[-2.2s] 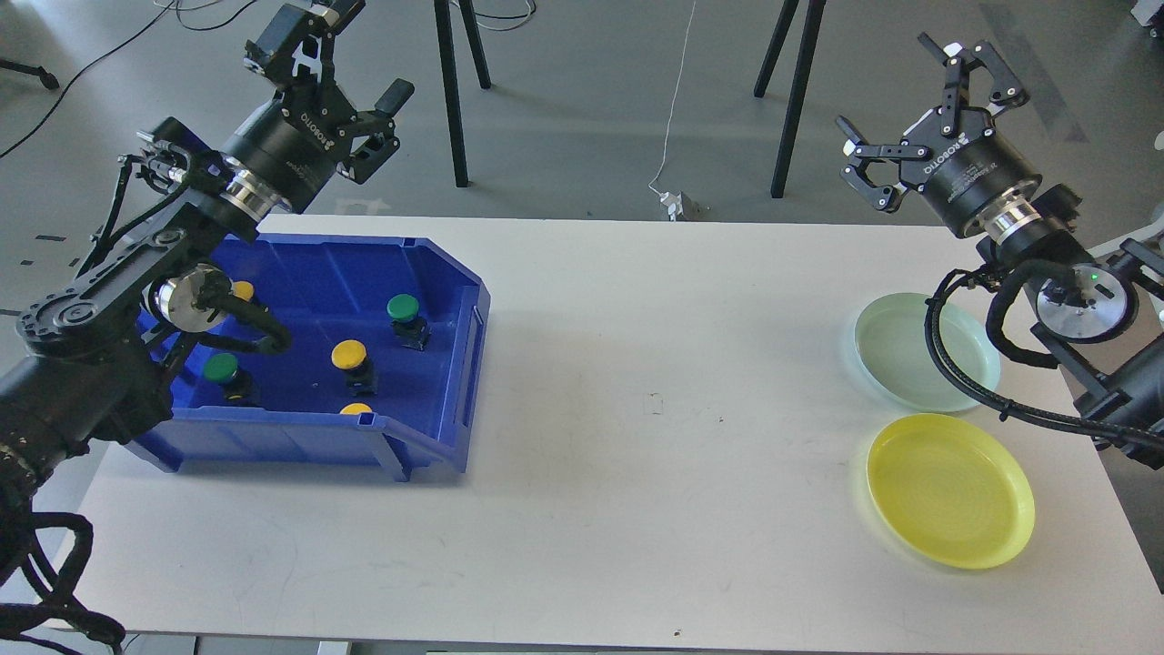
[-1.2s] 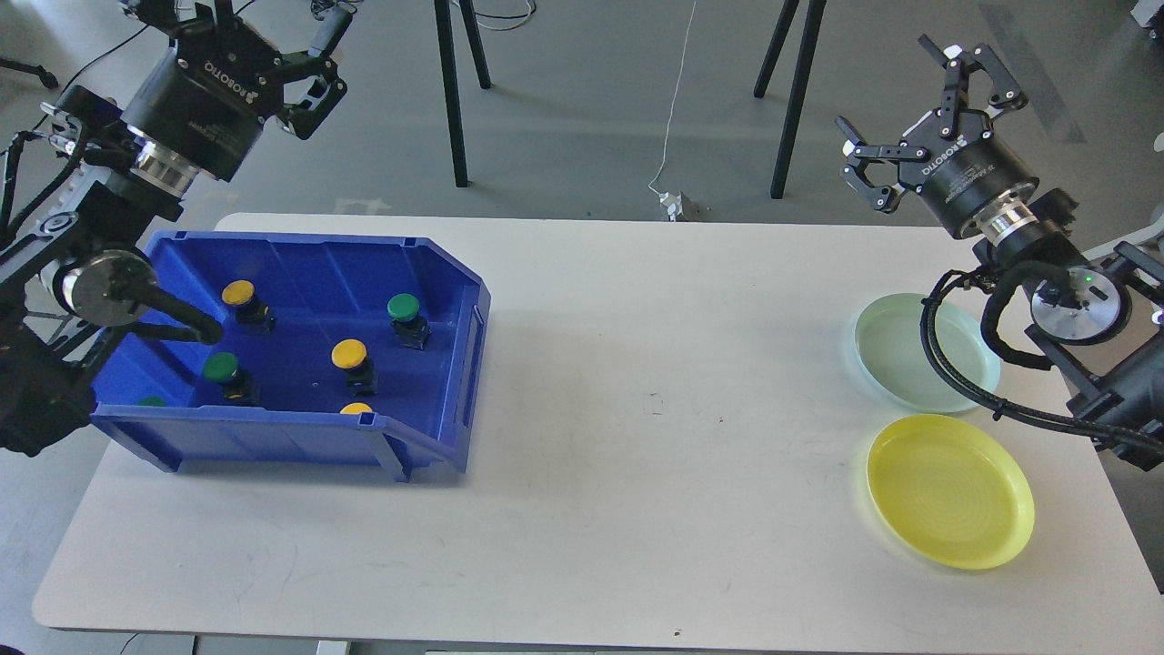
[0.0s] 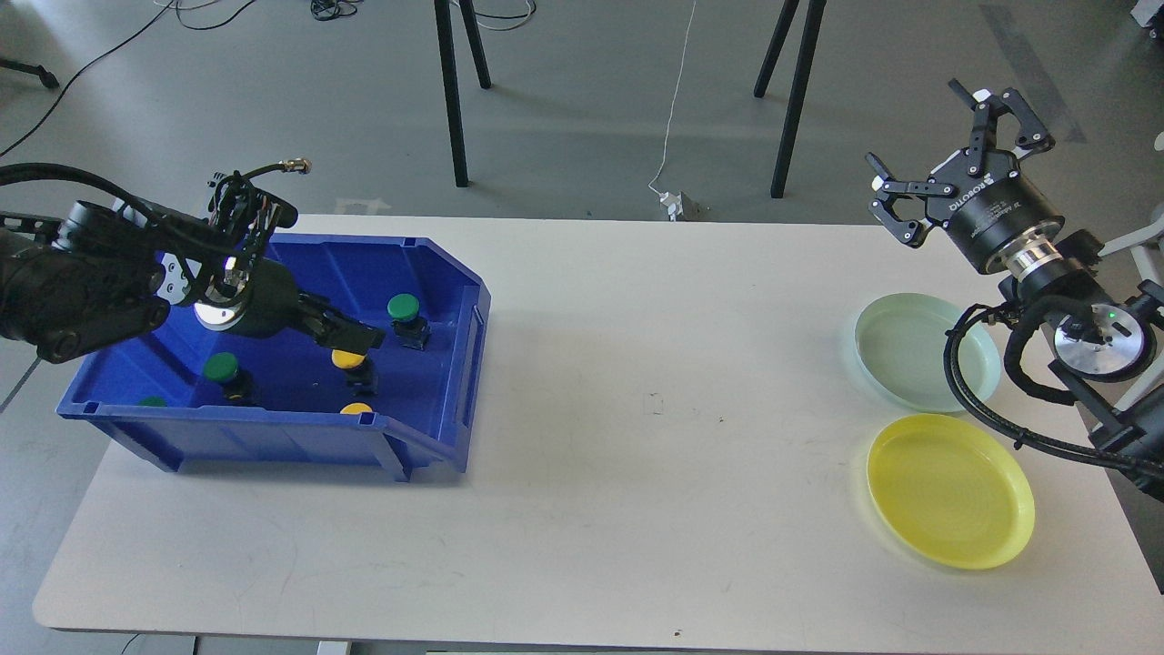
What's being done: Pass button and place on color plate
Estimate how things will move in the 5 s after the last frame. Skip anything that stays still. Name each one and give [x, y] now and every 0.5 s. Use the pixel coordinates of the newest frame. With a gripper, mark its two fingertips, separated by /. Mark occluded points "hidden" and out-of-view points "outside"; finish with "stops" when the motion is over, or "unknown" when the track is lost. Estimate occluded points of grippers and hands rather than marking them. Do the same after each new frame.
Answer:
yellow push button: [355, 366] [355, 366] [355, 366] [355, 366] [360, 362] [340, 315] [493, 160] [712, 198] stops
robot's left gripper: [372, 332]/[317, 305] [385, 354]/[331, 327] [371, 361]/[322, 338] [357, 355]/[323, 340] [354, 353]/[351, 351] [331, 297]/[327, 296] [465, 143]/[462, 145] [690, 193]/[686, 198] stops
robot's right gripper: [953, 88]/[876, 154] [954, 91]/[877, 157] [953, 97]/[877, 162] [953, 104]/[877, 168] [953, 109]/[877, 173] [960, 104]/[883, 168] [981, 99]/[903, 166] [862, 151]/[807, 234] [794, 158]/[742, 247] [763, 160]/[720, 232] [726, 196]/[726, 196]

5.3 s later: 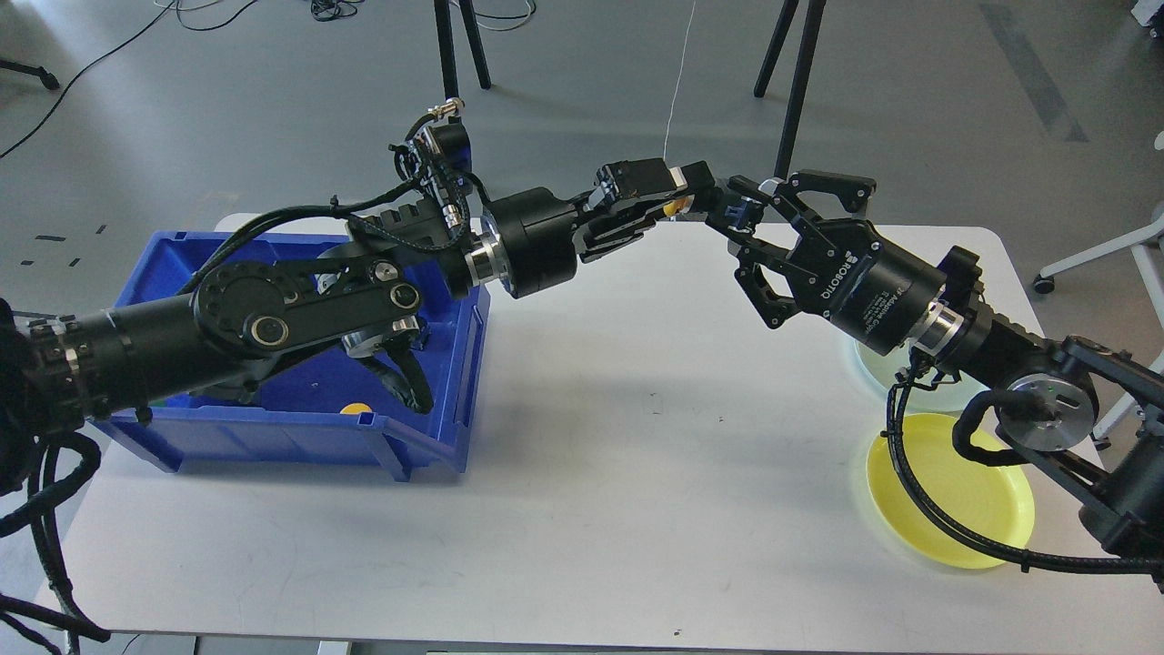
yellow push button: [720, 200] [744, 211] [936, 409] [959, 449] [975, 469] [981, 474] stops
robot's left gripper: [701, 188]/[687, 206] [701, 171]/[674, 209] [702, 168]/[675, 206] [702, 167]/[676, 206] [696, 154]/[670, 197] [389, 99]/[371, 143] [240, 318]/[186, 306] [218, 348]/[161, 334] [248, 355]/[196, 341] [248, 356]/[196, 342] [253, 365]/[203, 350]
robot's right gripper: [725, 197]/[724, 198] [746, 209]/[745, 210] [935, 391]/[935, 392] [1000, 485]/[971, 506] [1007, 420]/[935, 466] [922, 85]/[844, 159] [890, 87]/[817, 160] [901, 100]/[829, 172] [902, 108]/[830, 180] stops

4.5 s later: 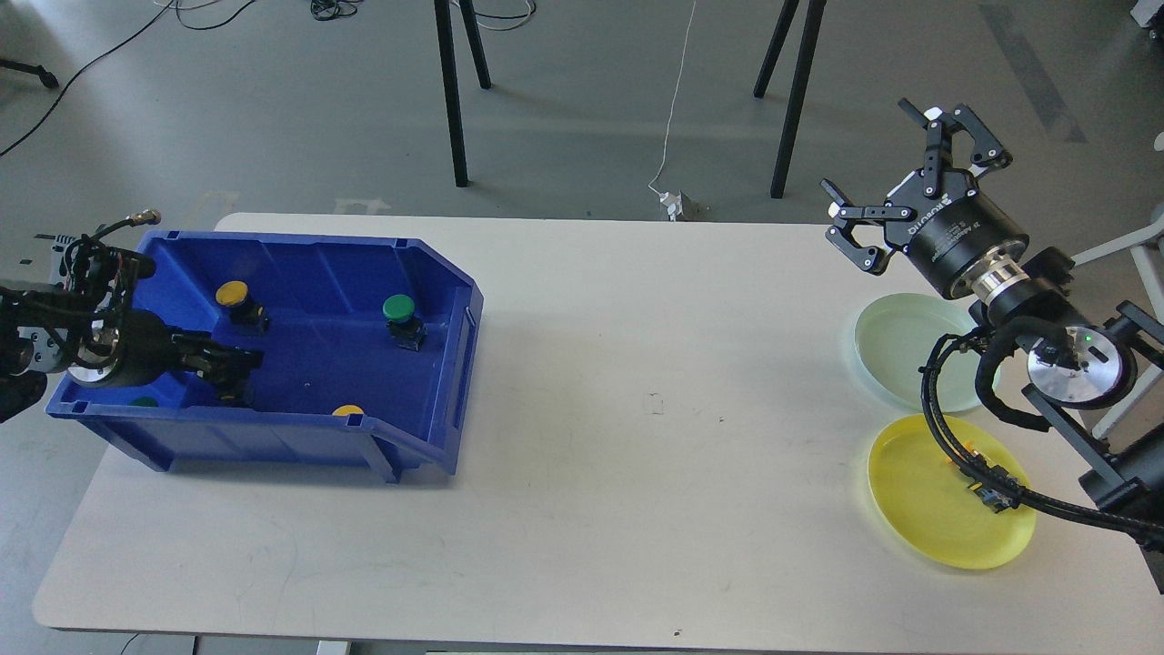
green push button: [222, 378] [222, 378] [222, 378] [222, 378] [222, 378] [222, 378] [230, 380] [240, 338] [316, 256] [571, 148] [709, 205]
robot's left gripper: [247, 356]/[196, 342] [251, 364]/[200, 350] [242, 354]/[191, 339] [222, 357]/[170, 341] [237, 362]/[186, 345] [237, 370]/[189, 355] [231, 373]/[197, 362] [219, 360]/[215, 359] [251, 225]/[247, 224] [553, 132]/[551, 134] [675, 195]/[672, 198]
robot's right gripper: [903, 108]/[830, 179] [911, 112]/[837, 182] [912, 119]/[837, 188] [913, 127]/[839, 195] [916, 133]/[842, 201] [921, 137]/[846, 203] [921, 142]/[847, 209] [925, 144]/[850, 210] [934, 142]/[859, 208] [936, 155]/[865, 228] [914, 192]/[844, 275]

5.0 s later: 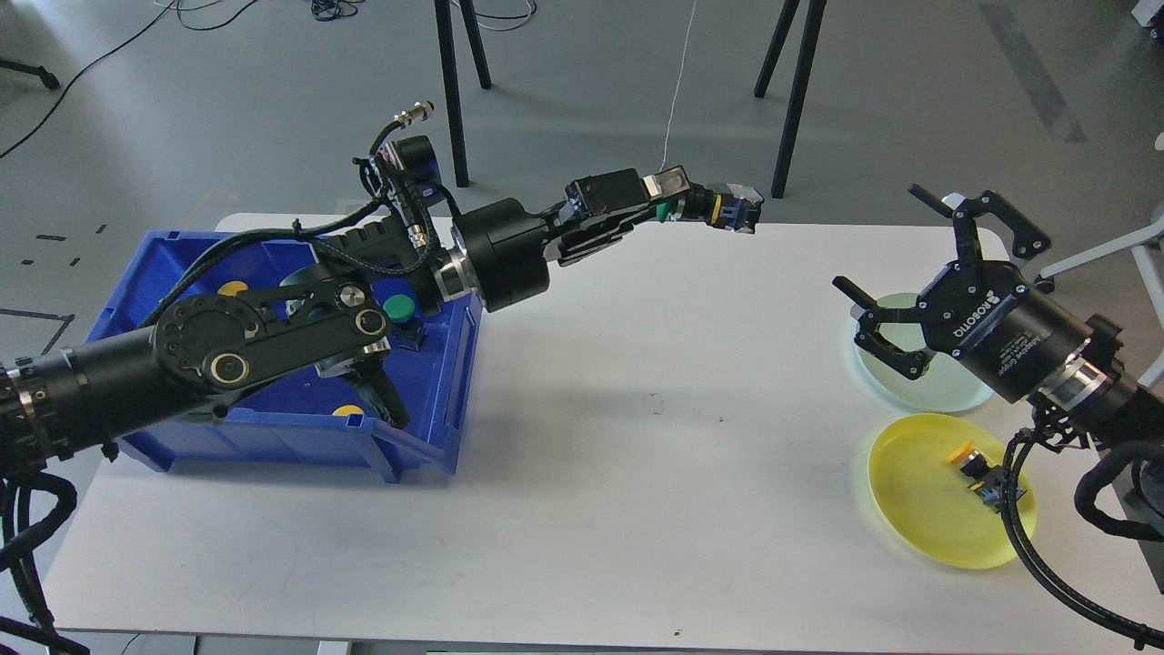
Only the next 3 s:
green push button: [711, 206] [720, 217] [719, 220] [719, 224] [752, 242] [837, 283] [923, 323]
robot's right gripper: [913, 192]/[843, 275] [847, 168]/[787, 258] [784, 165]/[739, 260] [744, 203]/[734, 228] [723, 225]/[723, 225] [768, 219]/[767, 219] [932, 311]/[932, 311]

